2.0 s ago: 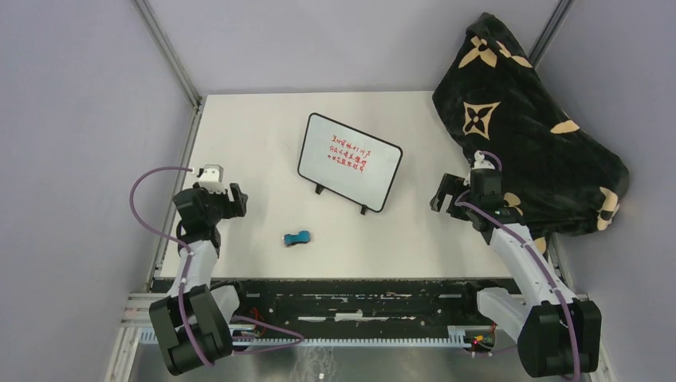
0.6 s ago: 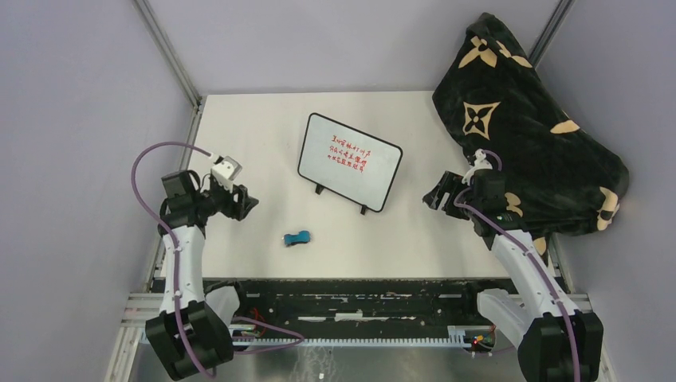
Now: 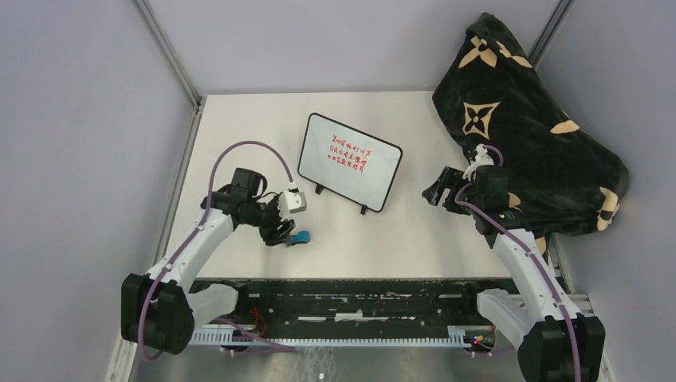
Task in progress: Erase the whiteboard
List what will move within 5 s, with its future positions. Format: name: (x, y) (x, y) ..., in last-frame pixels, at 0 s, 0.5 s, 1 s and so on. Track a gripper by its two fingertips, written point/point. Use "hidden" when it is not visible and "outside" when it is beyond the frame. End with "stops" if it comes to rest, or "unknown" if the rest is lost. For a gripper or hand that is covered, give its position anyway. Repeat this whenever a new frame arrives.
blue bone-shaped eraser: (297, 238) (297, 238) (297, 238) (297, 238) (297, 238) (297, 215) (299, 182) (304, 164) (310, 152) (316, 145) (323, 142)
robot's left gripper: (288, 224)/(291, 240) (295, 228)/(298, 242) (297, 233)/(299, 243) (297, 235)/(299, 243) (299, 239)/(299, 239) (299, 218)/(299, 218) (298, 179)/(298, 179) (306, 161)/(306, 161) (310, 148)/(310, 148) (316, 144)/(316, 144) (325, 142)/(325, 142)
robot's right gripper: (424, 192)/(445, 198) (424, 191)/(445, 196) (424, 191)/(445, 196) (424, 191)/(445, 196) (424, 191)/(445, 196) (424, 189)/(445, 195) (418, 163)/(436, 167) (407, 152)/(421, 153) (395, 151)/(406, 150) (395, 154)/(405, 153) (392, 157)/(401, 155)

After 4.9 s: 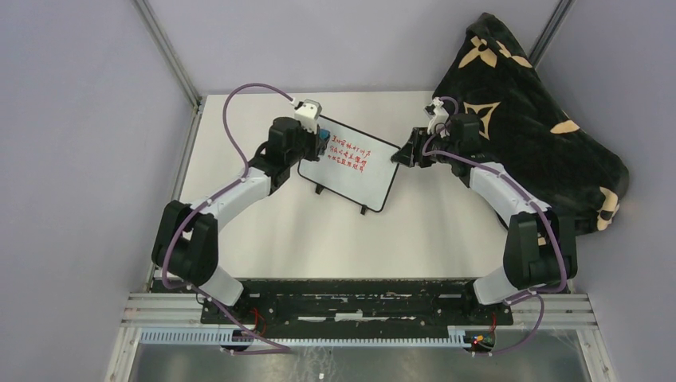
blue bone-shaped eraser: (322, 141) (329, 144) (331, 138) (332, 136) (334, 138) (332, 137) (355, 150) (348, 139) (331, 123) (361, 153) (353, 145)
robot's left gripper: (324, 141)/(324, 141) (331, 144)/(331, 144) (333, 138)/(333, 138) (335, 136)/(335, 136) (337, 138)/(337, 138) (334, 135)/(334, 135) (356, 148)/(356, 148) (353, 141)/(353, 141) (333, 121)/(333, 121) (363, 151)/(363, 151) (358, 152)/(358, 152)

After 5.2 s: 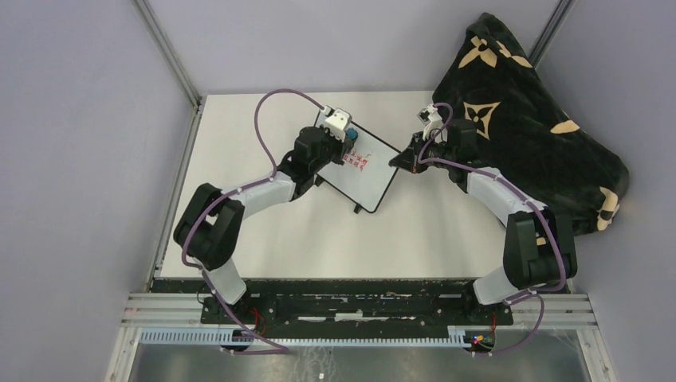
blue bone-shaped eraser: (349, 141) (354, 144) (365, 155) (346, 144) (355, 152) (364, 161) (342, 145) (336, 144) (332, 145) (358, 168) (337, 154)
robot's left gripper: (349, 140)/(349, 140) (358, 146)/(358, 146) (370, 156)/(370, 156) (341, 139)/(341, 139) (365, 159)/(365, 159) (367, 162)/(367, 162) (339, 142)/(339, 142) (321, 135)/(321, 135) (330, 145)/(330, 145) (367, 171)/(367, 171) (335, 150)/(335, 150)

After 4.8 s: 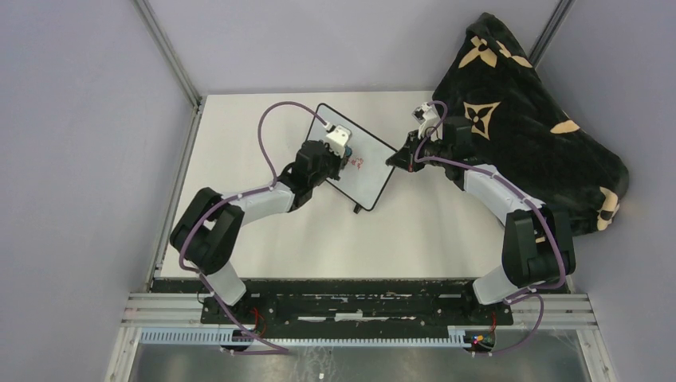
blue bone-shaped eraser: (344, 158) (321, 144) (342, 150) (372, 169) (350, 154) (323, 147) (341, 160) (360, 172) (350, 167) (330, 154) (351, 169)
robot's left gripper: (343, 156)/(343, 156) (322, 142)/(322, 142) (342, 148)/(342, 148) (374, 168)/(374, 168) (351, 153)/(351, 153) (323, 146)/(323, 146) (327, 150)/(327, 150) (362, 171)/(362, 171) (352, 166)/(352, 166) (330, 153)/(330, 153) (354, 170)/(354, 170)

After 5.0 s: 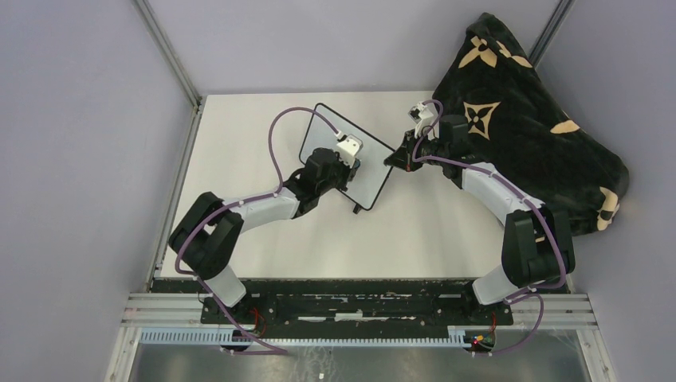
blue bone-shaped eraser: (352, 170) (332, 162) (320, 157) (319, 156) (318, 156) (315, 155) (302, 165) (293, 213) (295, 235) (303, 250) (303, 250)
robot's left gripper: (354, 170)/(354, 170) (332, 161)/(332, 161) (319, 155)/(319, 155) (319, 154)/(319, 154) (319, 154)/(319, 154) (317, 153)/(317, 153) (302, 160)/(302, 160) (292, 216)/(292, 216) (291, 228)/(295, 233) (289, 225)/(295, 232) (249, 175)/(276, 186)
robot's right gripper: (386, 161)/(386, 161) (385, 161)/(385, 161) (385, 161)/(385, 161) (387, 163)/(387, 163) (391, 169)/(391, 169) (390, 183)/(406, 177) (411, 161)/(433, 158) (424, 189)/(446, 191) (424, 201)/(446, 203) (425, 200)/(447, 202) (421, 194)/(448, 197)

